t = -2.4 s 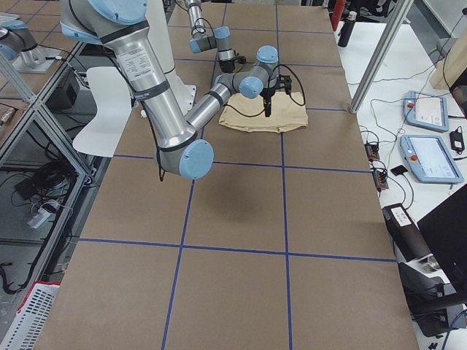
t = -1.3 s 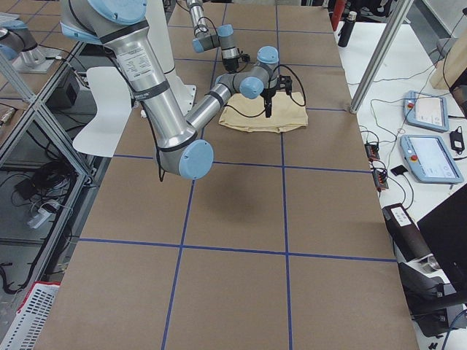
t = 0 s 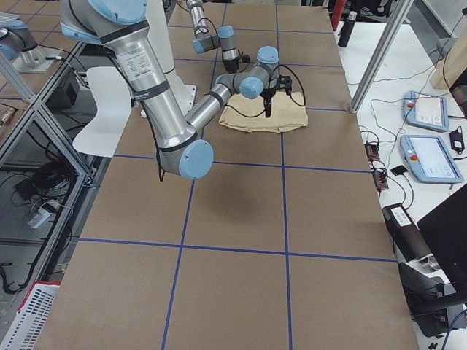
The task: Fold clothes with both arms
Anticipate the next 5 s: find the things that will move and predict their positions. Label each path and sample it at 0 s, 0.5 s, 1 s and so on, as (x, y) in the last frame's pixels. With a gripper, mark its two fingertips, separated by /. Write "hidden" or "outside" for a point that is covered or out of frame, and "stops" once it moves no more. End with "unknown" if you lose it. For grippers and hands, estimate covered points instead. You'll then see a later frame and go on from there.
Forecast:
robot's right gripper: (267, 103)/(268, 117) (267, 103)/(268, 117) (266, 102)/(265, 117) (254, 102)/(249, 115) (242, 106)/(235, 118) (236, 111)/(227, 122) (233, 115)/(224, 124) (231, 117)/(223, 125) (230, 118)/(223, 126) stops

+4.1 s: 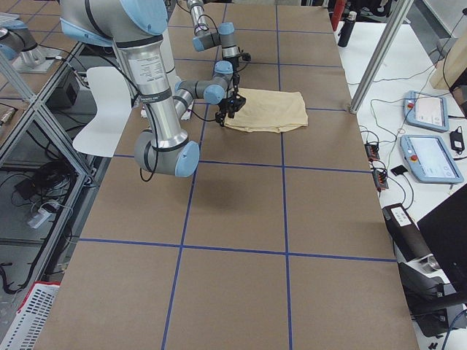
pale yellow shirt: (265, 111) (265, 111) (266, 111) (266, 110) (264, 110) (263, 109) (247, 107) (246, 106) (252, 105) (259, 104) (261, 104)
robot's left gripper: (237, 92)/(237, 92) (237, 92)/(237, 92) (237, 92)/(237, 92) (237, 92)/(237, 92) (236, 92)/(237, 92) (226, 90)/(226, 90) (210, 89)/(210, 89) (217, 83)/(217, 83) (234, 74)/(234, 74) (250, 73)/(250, 73) (260, 79)/(260, 79)
robot's right gripper: (230, 118)/(223, 126) (230, 119)/(222, 127) (229, 120)/(224, 126) (228, 121)/(228, 122) (230, 119)/(229, 120) (224, 115)/(223, 116) (211, 113)/(211, 114) (230, 106)/(230, 107) (250, 96)/(249, 97) (267, 96)/(266, 96) (277, 100)/(277, 101)

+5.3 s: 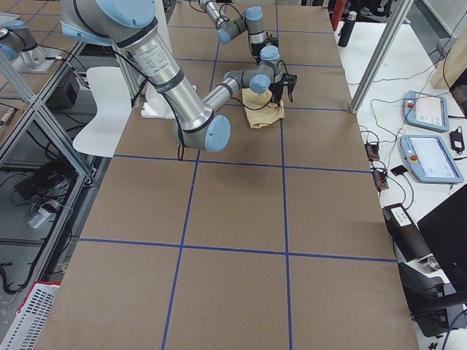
robot's left gripper: (263, 78)/(263, 79) (267, 81)/(267, 81) (272, 80)/(273, 81) (274, 79)/(278, 83) (279, 69)/(284, 74) (277, 59)/(281, 63) (277, 54)/(280, 58) (277, 53)/(281, 57) (277, 52)/(281, 57) (279, 49)/(283, 54) (280, 48)/(284, 53)
robot's right gripper: (280, 104)/(279, 105) (280, 107)/(280, 107) (280, 106)/(280, 107) (280, 105)/(280, 106) (277, 92)/(274, 104) (267, 88)/(265, 101) (261, 93)/(263, 105) (272, 92)/(275, 102) (284, 90)/(287, 100) (290, 82)/(294, 92) (282, 84)/(285, 95)

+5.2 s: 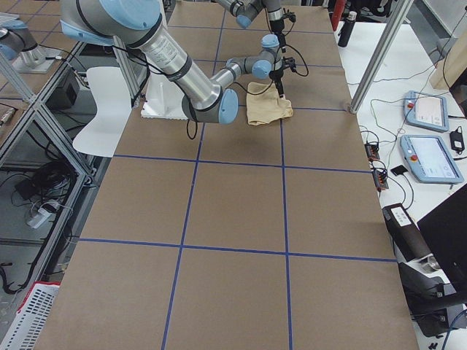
robot's left gripper: (280, 49)/(284, 53) (281, 49)/(284, 53) (281, 49)/(284, 54) (281, 49)/(284, 54) (283, 45)/(286, 50) (287, 30)/(288, 35) (289, 16)/(290, 22) (286, 12)/(285, 18) (283, 7)/(280, 15) outside outside
robot's right gripper: (278, 87)/(281, 97) (275, 90)/(279, 100) (281, 92)/(284, 102) (285, 93)/(288, 103) (290, 87)/(294, 97) (296, 90)/(299, 102) (301, 122)/(306, 137) (295, 161)/(301, 179) (295, 193)/(300, 213) (275, 220)/(280, 245) (254, 236)/(256, 263)

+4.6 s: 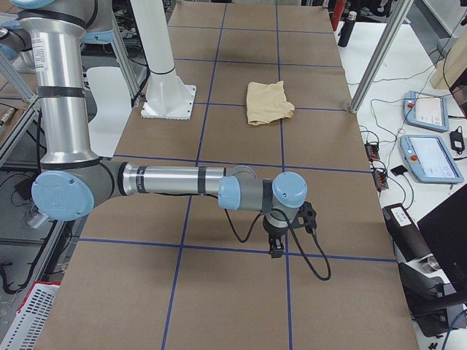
robot's right gripper: (269, 225)/(273, 251) (252, 237)/(254, 264) (249, 238)/(250, 266) (254, 232)/(255, 259) (257, 215)/(257, 241) stops

